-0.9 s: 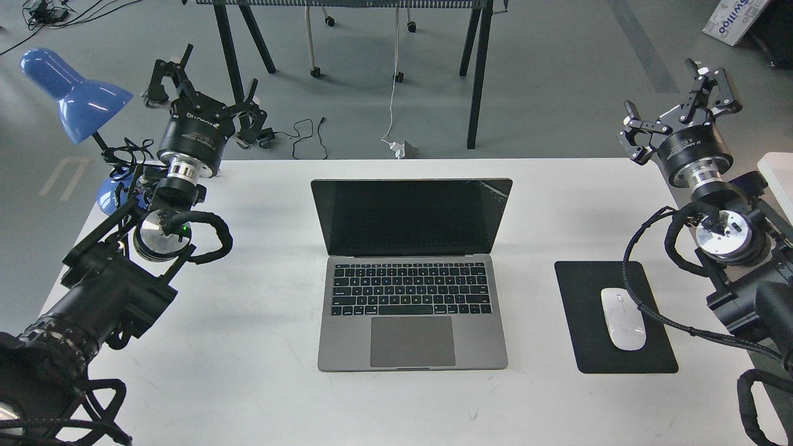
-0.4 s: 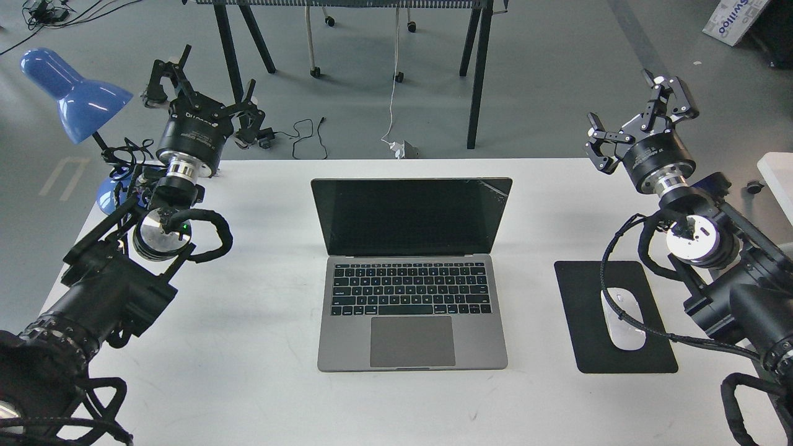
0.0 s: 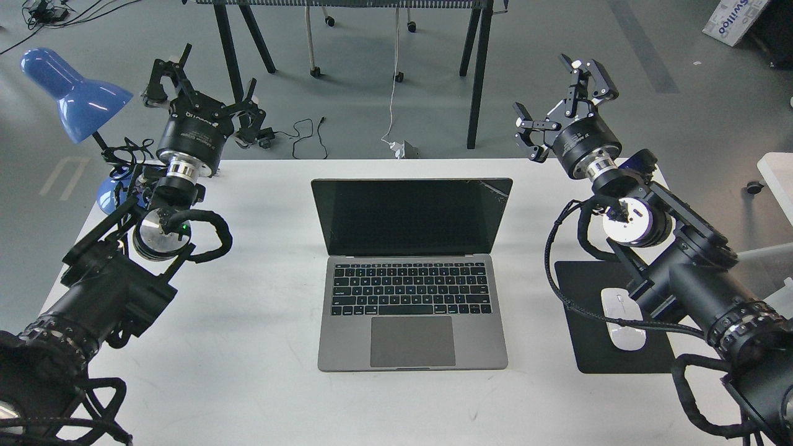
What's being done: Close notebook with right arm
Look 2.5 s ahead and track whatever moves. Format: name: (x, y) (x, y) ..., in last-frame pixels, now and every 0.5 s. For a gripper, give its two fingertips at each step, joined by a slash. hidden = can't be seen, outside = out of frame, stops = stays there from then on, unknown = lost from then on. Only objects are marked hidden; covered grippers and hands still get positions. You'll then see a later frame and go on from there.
grey laptop: (413, 274) (413, 282) (413, 306) (413, 312) stops
robot's right gripper: (561, 59)/(518, 103) (495, 100)/(463, 147) (509, 152)/(483, 200) (477, 219)/(464, 268) (481, 263)/(473, 310) (477, 267)/(469, 314)

